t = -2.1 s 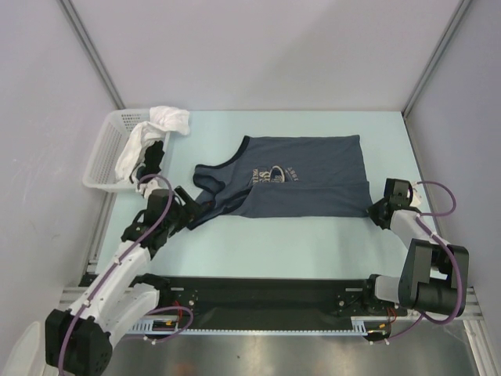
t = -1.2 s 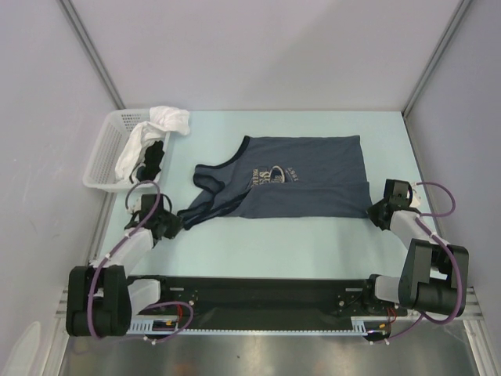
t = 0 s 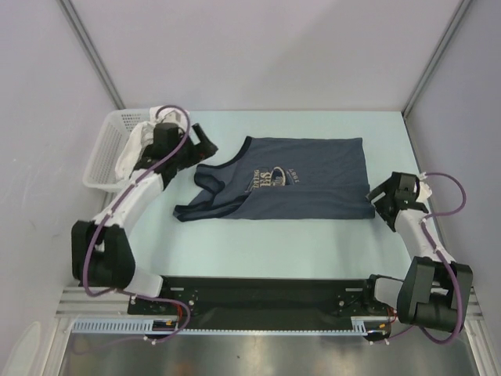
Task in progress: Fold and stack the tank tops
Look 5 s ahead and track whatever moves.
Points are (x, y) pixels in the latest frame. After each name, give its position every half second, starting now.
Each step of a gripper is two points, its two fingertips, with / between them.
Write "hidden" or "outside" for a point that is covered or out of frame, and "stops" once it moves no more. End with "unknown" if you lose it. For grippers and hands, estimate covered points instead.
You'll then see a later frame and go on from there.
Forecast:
robot's left gripper: (194, 158)/(215, 148) (232, 134)/(252, 129) (243, 139)/(260, 133) (248, 140)/(258, 135) (251, 137)/(251, 137) (248, 138)/(248, 138) (251, 130)/(251, 130) (249, 137)/(249, 137) (246, 149)/(246, 149) (249, 167)/(249, 167) (246, 176)/(246, 176)
robot's right gripper: (372, 199)/(388, 220) (363, 140)/(374, 148) (358, 138)/(369, 145) (357, 135)/(365, 140) (357, 139)/(357, 139) (360, 143)/(360, 143) (364, 136)/(364, 136) (368, 138)/(368, 138) (368, 149)/(368, 149) (373, 169)/(373, 169) (373, 175)/(373, 175)

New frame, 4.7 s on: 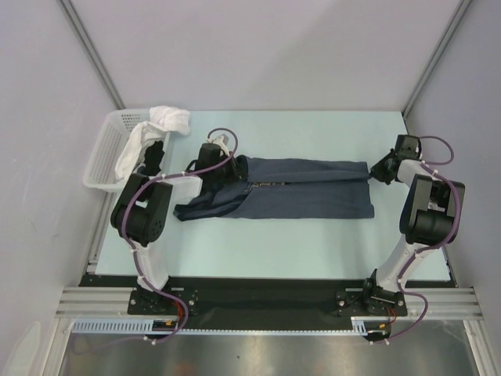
navy blue tank top: (285, 190) (284, 191) (284, 192) (283, 191) (283, 191) (283, 191) (285, 191) (279, 193) (268, 205) (264, 214) (264, 214)
robot's left gripper: (247, 175)/(247, 175) (246, 177)/(246, 177) (245, 190)/(245, 190) (222, 183)/(241, 176) (200, 183)/(223, 172) (192, 217)/(211, 203) (198, 214)/(214, 198) (214, 180)/(228, 165) (236, 148)/(248, 135) (234, 141)/(250, 128) (212, 182)/(225, 173)
robot's right gripper: (373, 174)/(373, 174) (372, 179)/(372, 179) (372, 183)/(372, 183) (371, 174)/(379, 185) (361, 173)/(370, 183) (362, 178)/(368, 184) (362, 179)/(369, 186) (349, 194)/(356, 201) (272, 263)/(284, 267) (287, 255)/(312, 261) (308, 188)/(318, 192)

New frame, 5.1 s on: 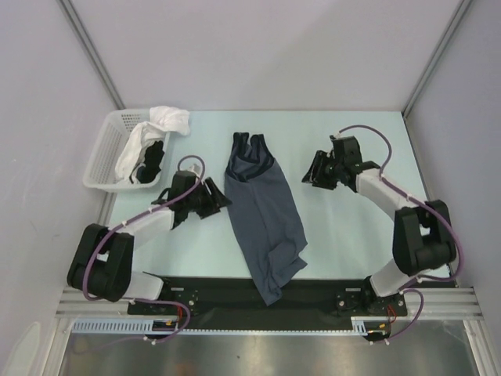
navy blue tank top: (264, 214) (264, 214) (264, 214) (261, 207) (255, 188) (256, 188) (256, 188) (256, 188) (257, 190) (260, 192) (261, 192)
robot's left gripper: (219, 208)/(230, 201) (226, 215)/(234, 210) (232, 208)/(233, 207) (234, 185)/(234, 185) (240, 159)/(240, 159) (215, 185)/(230, 174) (204, 217)/(218, 208) (212, 224)/(224, 218) (213, 235)/(220, 231) (215, 242)/(224, 237) (220, 251)/(227, 248)
robot's right gripper: (303, 180)/(312, 184) (287, 185)/(295, 188) (284, 182)/(284, 182) (290, 173)/(290, 173) (294, 156)/(294, 156) (286, 176)/(299, 183) (279, 233)/(290, 235) (265, 247)/(273, 250) (276, 251)/(276, 251) (290, 254)/(290, 254) (289, 253)/(289, 253)

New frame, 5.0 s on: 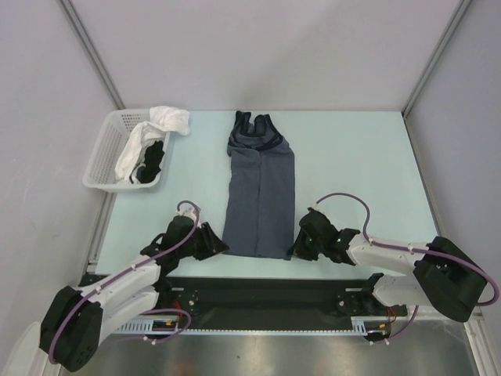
navy blue tank top: (261, 192) (261, 197) (261, 200) (261, 187) (261, 174) (261, 171) stops
robot's left gripper: (220, 251)/(227, 248) (226, 263)/(226, 263) (223, 267)/(223, 267) (230, 238)/(230, 238) (228, 200)/(228, 200) (228, 176)/(228, 176) (235, 170)/(235, 170) (224, 171)/(242, 161) (216, 199)/(237, 191) (222, 212)/(241, 206) (236, 209)/(236, 209)
robot's right gripper: (289, 253)/(289, 253) (289, 265)/(289, 265) (293, 262)/(293, 262) (292, 228)/(292, 228) (287, 188)/(287, 188) (286, 166)/(286, 166) (288, 163)/(288, 163) (288, 156)/(301, 160) (296, 193)/(309, 199) (288, 205)/(297, 209) (290, 207)/(290, 207)

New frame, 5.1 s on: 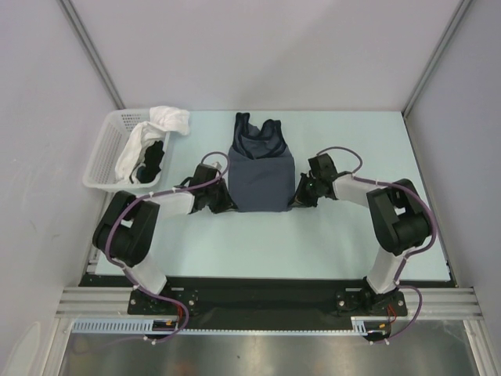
navy blue tank top: (261, 168) (262, 182) (264, 205) (266, 188) (268, 170) (273, 204) (276, 217) (273, 199) (265, 172) (273, 171) (274, 175)
robot's left gripper: (236, 207)/(236, 207) (238, 224)/(238, 224) (238, 254)/(238, 254) (238, 253)/(238, 253) (243, 156)/(243, 156) (240, 209)/(240, 209) (237, 218)/(237, 218) (233, 198)/(233, 198) (239, 118)/(239, 118) (223, 144)/(223, 144) (239, 104)/(239, 104)
robot's right gripper: (290, 204)/(290, 204) (294, 221)/(294, 221) (300, 243)/(300, 243) (302, 247)/(302, 247) (294, 137)/(294, 137) (310, 192)/(310, 192) (319, 209)/(319, 209) (319, 190)/(319, 190) (314, 123)/(314, 123) (334, 135)/(334, 135) (318, 99)/(318, 99)

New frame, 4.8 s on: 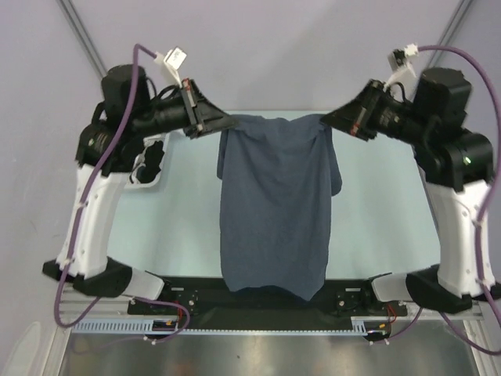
navy blue tank top: (276, 203) (270, 121) (269, 152) (270, 206) (270, 218) stops
robot's left gripper: (237, 121)/(237, 121) (233, 59)/(233, 59) (254, 198)/(254, 198) (241, 257)/(241, 257) (218, 276)/(240, 275) (212, 234)/(235, 229) (221, 218)/(243, 215) (227, 196)/(249, 194) (259, 180)/(281, 180) (301, 196)/(318, 201) (298, 200)/(302, 200)
robot's right gripper: (323, 117)/(323, 117) (328, 52)/(328, 52) (311, 177)/(311, 177) (309, 240)/(309, 240) (313, 248)/(329, 255) (311, 223)/(328, 229) (308, 218)/(319, 220) (299, 210)/(302, 211) (306, 214)/(323, 218) (329, 218)/(342, 224) (321, 218)/(333, 225)

